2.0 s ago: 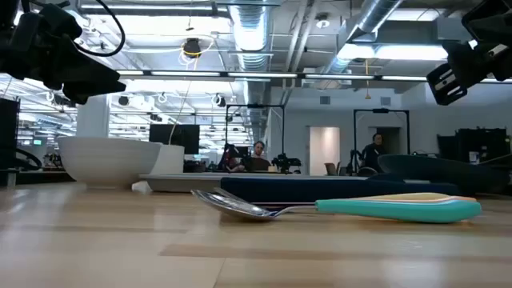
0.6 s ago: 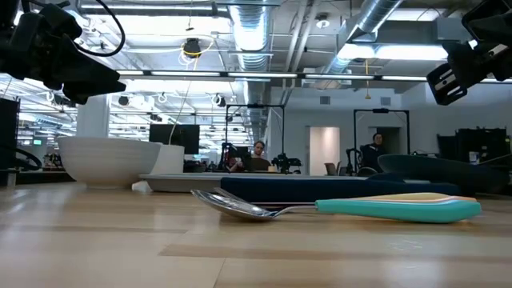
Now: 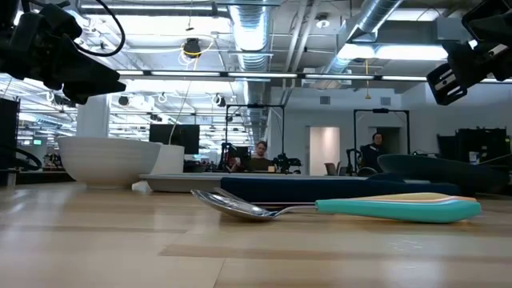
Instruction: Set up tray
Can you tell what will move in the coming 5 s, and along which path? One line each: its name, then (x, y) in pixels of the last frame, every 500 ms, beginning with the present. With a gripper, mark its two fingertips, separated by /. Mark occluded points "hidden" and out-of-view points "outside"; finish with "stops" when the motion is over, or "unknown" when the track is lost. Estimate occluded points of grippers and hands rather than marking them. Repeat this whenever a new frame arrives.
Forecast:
robot's left gripper: (124, 89)/(118, 81) (124, 89)/(118, 81) (124, 89)/(118, 81) (125, 87)/(119, 79) (127, 80)/(122, 70) (126, 31)/(117, 15) (137, 18)/(131, 7) (161, 48)/(159, 47) (162, 82)/(158, 88) (167, 99)/(161, 103) (160, 108)/(158, 109)
robot's right gripper: (470, 31)/(445, 49) (470, 31)/(445, 49) (470, 31)/(445, 49) (456, 36)/(435, 52) (417, 45)/(406, 56) (414, 9)/(404, 22) (375, 38)/(372, 46) (367, 70)/(366, 77) stops

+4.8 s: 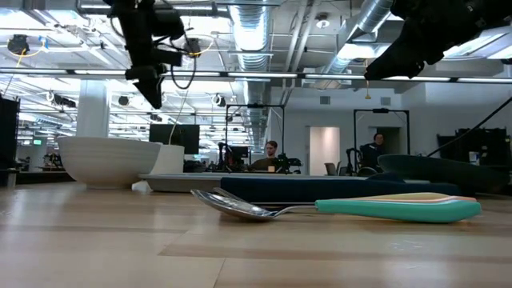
robot's left gripper: (161, 107)/(158, 109) (167, 106)/(165, 107) (166, 122)/(163, 123) (166, 145)/(163, 146) (166, 145)/(163, 146) (166, 138)/(163, 140) (164, 143)/(162, 145) (164, 148)/(161, 150) (164, 148)/(162, 150) (160, 150)/(159, 150) (160, 146)/(160, 146)

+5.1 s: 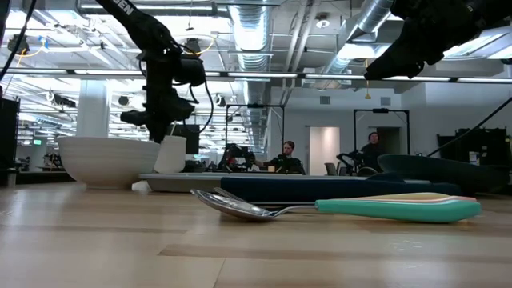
white mug: (168, 155) (187, 148) (201, 148) (201, 149) (204, 151) (203, 159) stops
robot's left gripper: (160, 144)/(160, 144) (176, 132)/(176, 132) (188, 133)/(188, 133) (187, 134)/(187, 134) (189, 136)/(189, 136) (189, 145)/(189, 145) (189, 145)/(188, 145) (190, 144)/(187, 145) (190, 143)/(187, 144) (182, 132)/(178, 132) (142, 106)/(140, 105)

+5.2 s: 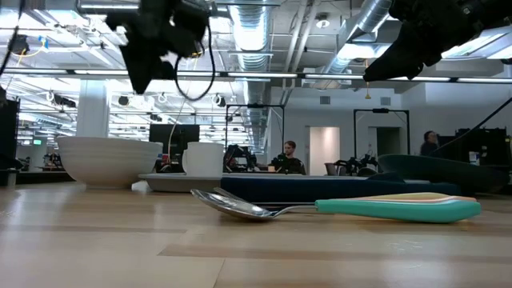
robot's left gripper: (136, 93)/(134, 90) (171, 58)/(170, 55) (166, 76)/(166, 74) (165, 76)/(165, 74) (162, 79)/(161, 77) (161, 82)/(159, 80) stops
robot's right gripper: (365, 75)/(364, 80) (373, 92)/(373, 96) (413, 121)/(412, 127) (452, 132)/(450, 134) (469, 150)/(463, 149) (455, 127)/(446, 123) (459, 139)/(453, 136) (461, 162)/(455, 157) (455, 169)/(451, 163) (451, 170)/(449, 165) (448, 170)/(447, 165)

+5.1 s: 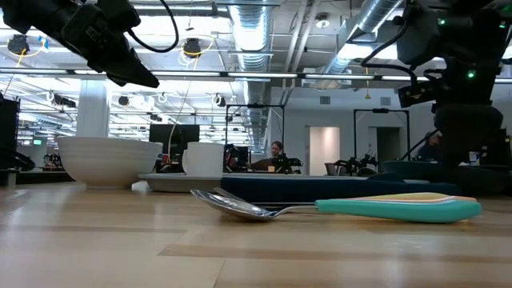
dark teal plate: (449, 178) (449, 178) (448, 177) (438, 166) (412, 139) (349, 136) (284, 149) (262, 167) (256, 173) (255, 177) (255, 177)
robot's right gripper: (447, 170)/(447, 165) (449, 181)/(450, 176) (450, 180)/(450, 178) (448, 166)/(448, 166) (404, 127)/(404, 127) (346, 136)/(346, 136) (289, 149)/(289, 149) (272, 172)/(272, 172) (262, 171)/(262, 171) (261, 172)/(260, 169) (257, 136)/(256, 133)

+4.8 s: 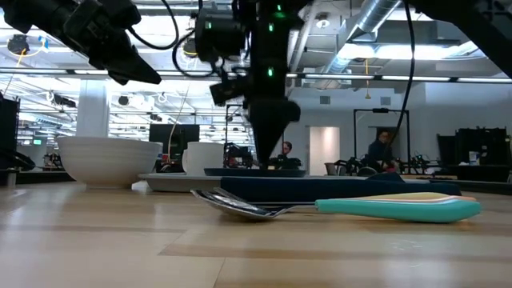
robot's left gripper: (161, 80)/(160, 79) (155, 87)/(154, 86) (121, 109)/(118, 107) (113, 79)/(104, 72) (97, 121)/(89, 118) (100, 125)/(92, 125) (95, 127)/(87, 128) (84, 139)/(76, 141) (89, 139)/(81, 140) (92, 138)/(85, 140) (97, 137)/(90, 139)
robot's right gripper: (263, 161)/(261, 158) (282, 111)/(280, 110) (295, 41)/(296, 44) (323, 48)/(324, 53) (334, 57)/(334, 62) stops

